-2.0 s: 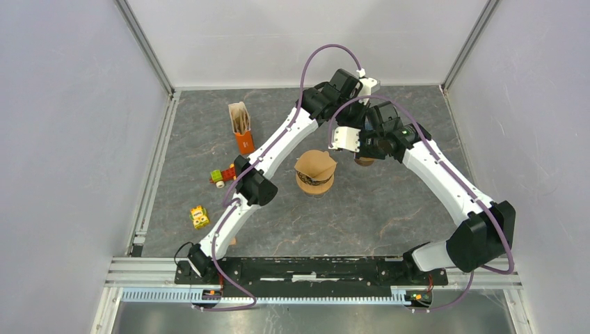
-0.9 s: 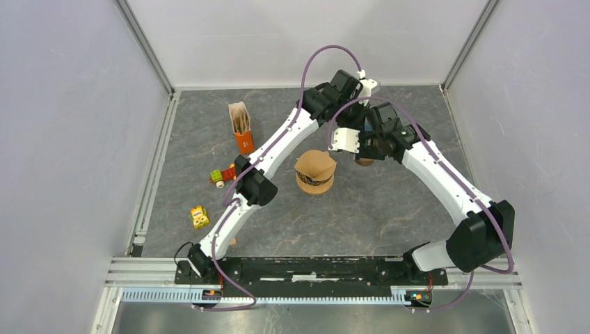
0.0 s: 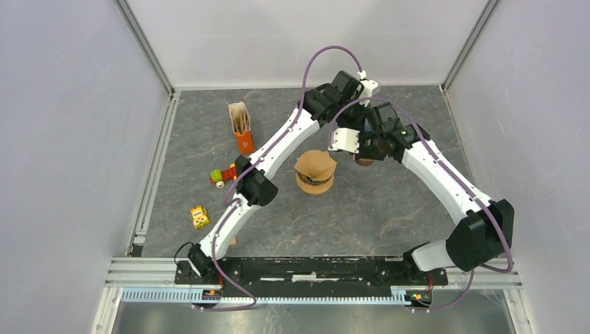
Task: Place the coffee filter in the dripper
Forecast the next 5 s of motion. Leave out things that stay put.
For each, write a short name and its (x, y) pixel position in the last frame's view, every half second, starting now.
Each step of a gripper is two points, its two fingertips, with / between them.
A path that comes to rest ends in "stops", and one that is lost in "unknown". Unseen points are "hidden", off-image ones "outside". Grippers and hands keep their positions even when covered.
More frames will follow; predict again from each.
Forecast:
robot's left gripper: (362, 133)/(363, 134) (362, 133)/(364, 134) (359, 132)/(364, 135) (355, 127)/(365, 133) (334, 110)/(347, 119) (292, 131)/(307, 143) (236, 106)/(252, 110) (238, 109)/(250, 111) (239, 108)/(247, 109) (241, 111)/(246, 112) (245, 113)/(245, 113)
robot's right gripper: (367, 152)/(367, 150) (366, 157)/(367, 151) (368, 156)/(368, 148) (368, 154)/(371, 140) (365, 147)/(370, 129) (357, 140)/(363, 120) (352, 143)/(358, 124) (352, 146)/(358, 127) stops

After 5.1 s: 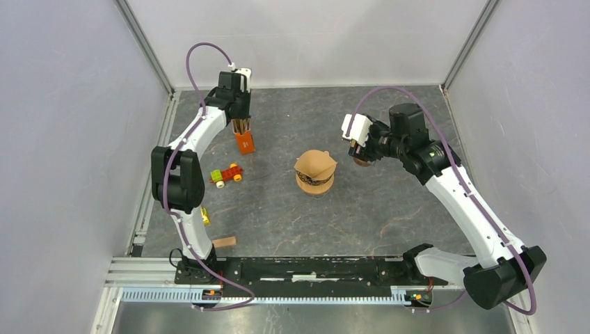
brown paper coffee filter: (240, 118) (240, 118) (254, 121) (268, 125) (282, 131) (291, 146) (296, 149) (300, 149) (305, 148) (307, 145) (309, 141)
robot's left gripper: (245, 113)/(245, 113) (242, 105)/(242, 105) (240, 98)/(240, 98) (249, 82)/(249, 82) (276, 113)/(276, 113) (286, 129)/(286, 129) (286, 128)/(290, 134) (283, 126)/(294, 144) (297, 147)/(297, 150) (297, 145)/(297, 145) (296, 144)/(296, 144)
robot's right gripper: (353, 150)/(359, 131) (353, 150)/(359, 131) (353, 150)/(360, 132) (328, 135)/(335, 109) (314, 145)/(318, 115) (307, 156)/(306, 140) (307, 153)/(307, 153) (311, 153)/(311, 153) (312, 152)/(312, 152) (318, 144)/(318, 144) (322, 141)/(323, 132)

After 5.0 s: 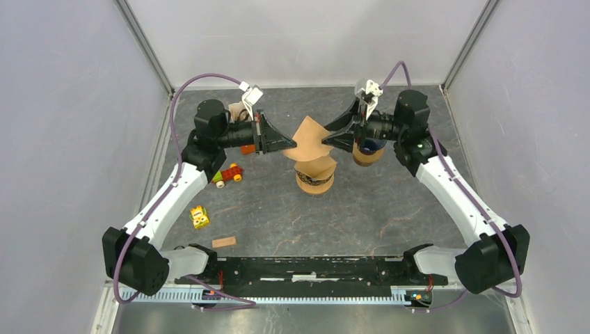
brown paper coffee filter: (309, 140) (312, 127) (310, 124) (304, 126) (303, 126) (311, 134) (306, 144) (302, 152) (302, 154) (300, 158) (303, 161)
robot's left gripper: (296, 143)/(296, 143) (302, 124)/(302, 124) (301, 119)/(301, 119) (301, 124)/(301, 124) (299, 122)/(298, 120) (278, 114)/(284, 119) (284, 131)/(286, 149) (299, 153)/(299, 153) (298, 155)/(298, 155) (298, 159)/(298, 159) (301, 164)/(301, 164)
robot's right gripper: (322, 139)/(325, 127) (330, 145)/(338, 116) (324, 153)/(330, 126) (320, 135)/(322, 129) (323, 129)/(323, 129) (324, 138)/(324, 138) (310, 155)/(310, 155) (307, 156)/(307, 156) (323, 165)/(323, 149) (322, 164)/(322, 156) (322, 166)/(322, 159)

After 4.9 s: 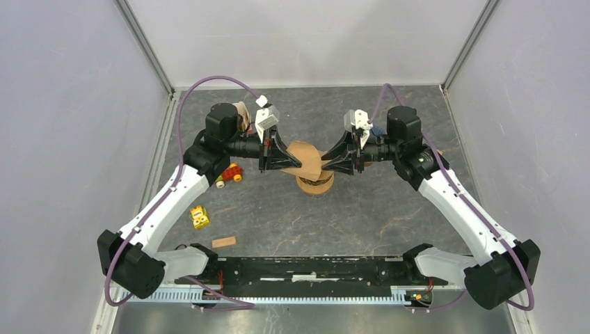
brown paper coffee filter: (303, 161) (303, 162) (303, 163) (304, 164) (305, 165) (305, 165) (305, 165) (305, 165) (308, 165) (310, 163) (313, 148)
robot's left gripper: (301, 164)/(301, 164) (301, 165)/(301, 165) (302, 166)/(302, 166) (303, 168)/(303, 168) (303, 167)/(303, 167) (303, 167)/(303, 167) (303, 169)/(303, 169) (303, 168)/(303, 168) (304, 168)/(304, 168) (308, 166)/(308, 166) (307, 152)/(309, 165)
robot's right gripper: (322, 166)/(322, 158) (322, 167)/(322, 160) (322, 169)/(321, 164) (323, 168)/(323, 164) (322, 169)/(322, 166) (323, 173)/(323, 170) (323, 172)/(323, 170) (323, 171)/(323, 170) (323, 171)/(323, 170) (320, 171)/(320, 170) (320, 156)/(320, 156)

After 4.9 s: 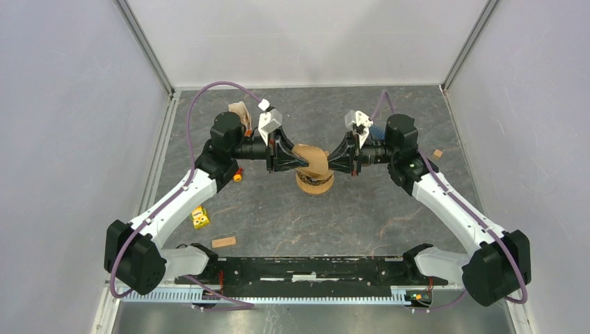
brown paper coffee filter: (312, 159) (319, 114) (321, 98) (321, 108) stops
robot's left gripper: (309, 158)/(309, 163) (291, 117)/(306, 129) (304, 113)/(323, 117) (304, 106)/(323, 107) (306, 109)/(321, 110) (303, 112)/(322, 113) (304, 112)/(322, 113) (306, 114)/(323, 116) (309, 116)/(322, 117) (309, 116)/(319, 117) (304, 114)/(320, 116)
robot's right gripper: (319, 165)/(319, 165) (330, 122)/(330, 122) (328, 109)/(328, 109) (320, 117)/(320, 117) (321, 118)/(321, 118) (323, 120)/(323, 120) stops

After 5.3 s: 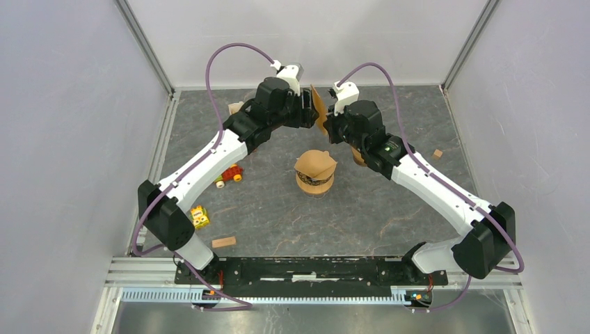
brown paper coffee filter: (319, 110) (319, 113) (318, 114) (317, 117) (317, 119) (317, 118) (316, 121) (314, 127) (312, 125) (311, 120) (306, 115)
robot's left gripper: (301, 112)/(318, 114) (303, 112)/(316, 114) (306, 109)/(315, 111) (308, 115)/(312, 115) (312, 117)/(312, 117) (312, 118)/(312, 118) (312, 118)/(312, 118) (312, 125)/(312, 125) (309, 122)/(309, 122) (310, 119)/(310, 119) (307, 116)/(307, 116)
robot's right gripper: (325, 122)/(325, 122) (326, 125)/(326, 125) (326, 127)/(326, 127) (327, 125)/(327, 125) (329, 124)/(329, 124) (333, 122)/(333, 122) (327, 125)/(330, 123) (315, 131)/(327, 121) (316, 131)/(328, 121) (316, 129)/(329, 121) (318, 126)/(330, 123)

